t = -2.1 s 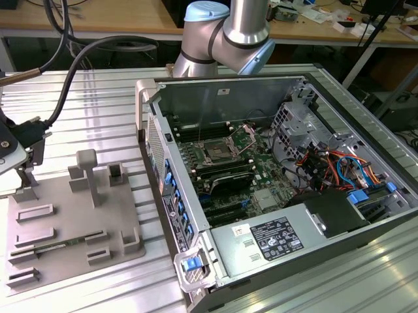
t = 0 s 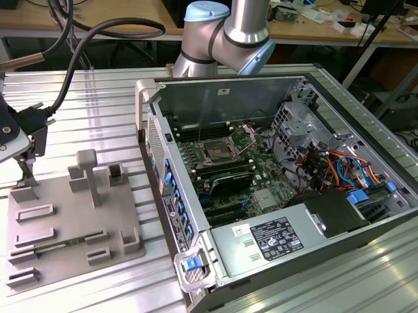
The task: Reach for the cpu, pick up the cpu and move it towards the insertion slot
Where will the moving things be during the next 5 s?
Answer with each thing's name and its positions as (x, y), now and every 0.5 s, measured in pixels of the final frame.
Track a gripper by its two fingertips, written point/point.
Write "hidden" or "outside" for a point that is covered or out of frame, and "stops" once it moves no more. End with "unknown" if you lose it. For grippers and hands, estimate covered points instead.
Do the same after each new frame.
square silver CPU: (7, 174) (7, 173) (7, 173) (7, 172) (7, 171) (7, 171) (7, 170) (6, 167) (3, 162) (2, 158) (2, 155)
gripper: (30, 175)/outside (29, 174)/outside (29, 173)/outside (30, 173)/outside (31, 173)/outside (31, 173)/outside (31, 172)/outside (30, 170)/outside (27, 166)/outside (24, 160)/outside (26, 159)/outside

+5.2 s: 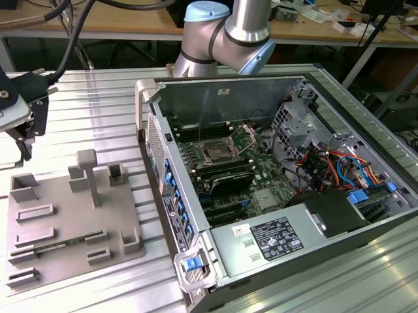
square silver CPU: (3, 153) (12, 151) (21, 149) (26, 148) (32, 147) (37, 146) (56, 137) (70, 129) (69, 126) (77, 125) (82, 124)
gripper: (30, 158)/outside (39, 156)/outside (48, 154)/(8, 160) (56, 152)/(17, 158) (62, 150)/(24, 156) (62, 150)/(24, 156) (81, 142)/(45, 147) (90, 134)/(54, 139) (90, 131)/(54, 136) (97, 129)/(62, 134) (102, 129)/(68, 134)

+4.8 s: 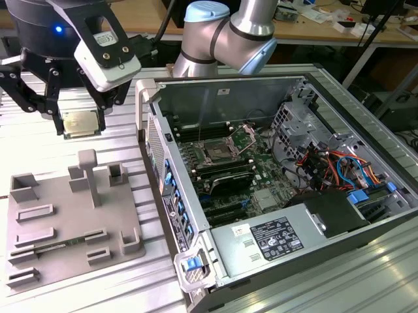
square silver CPU: (81, 124) (83, 124) (84, 124) (86, 124) (88, 124) (90, 124) (92, 124) (94, 123) (96, 123) (99, 123) (102, 123)
gripper: (101, 129)/(66, 134) (104, 129)/(69, 134) (105, 129)/(70, 134) (105, 130)/(71, 134) (107, 129)/(73, 134) (109, 129)/(75, 133) (111, 129)/(77, 133) (112, 129)/(79, 133) (115, 128)/(81, 133) (118, 128)/(84, 133) (120, 128)/(87, 132)

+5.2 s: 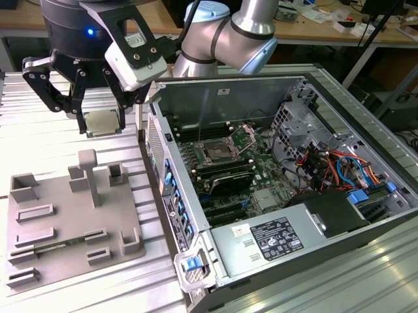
square silver CPU: (103, 123) (105, 123) (107, 123) (108, 122) (110, 122) (112, 122) (114, 122) (115, 122) (117, 122) stops
gripper: (121, 128)/(88, 132) (122, 128)/(90, 132) (124, 127)/(92, 132) (126, 127)/(94, 132) (128, 127)/(96, 132) (130, 127)/(98, 132) (131, 127)/(99, 131) (132, 127)/(101, 131) (134, 127)/(102, 131) stops

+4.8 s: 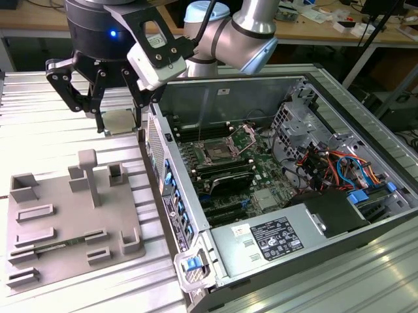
square silver CPU: (119, 121) (119, 121) (120, 121) (122, 121) (123, 121) (126, 121) (130, 121) (136, 121) (139, 120) stops
gripper: (136, 126)/(104, 131) (136, 126)/(105, 131) (137, 126)/(106, 131) (138, 126)/(107, 131) (140, 126)/(109, 131) (143, 126)/(112, 130) (148, 125)/(118, 130) (151, 125)/(121, 130) (154, 124)/(125, 129) stops

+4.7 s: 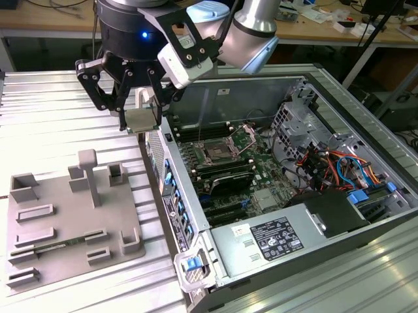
square silver CPU: (141, 120) (142, 120) (143, 120) (144, 120) (145, 120) (146, 119) (148, 119) stops
gripper: (155, 124)/(126, 129) (156, 124)/(127, 129) (158, 124)/(128, 129) (158, 124)/(128, 129) (159, 124)/(130, 129) (161, 124)/(132, 128) (162, 124)/(133, 128) stops

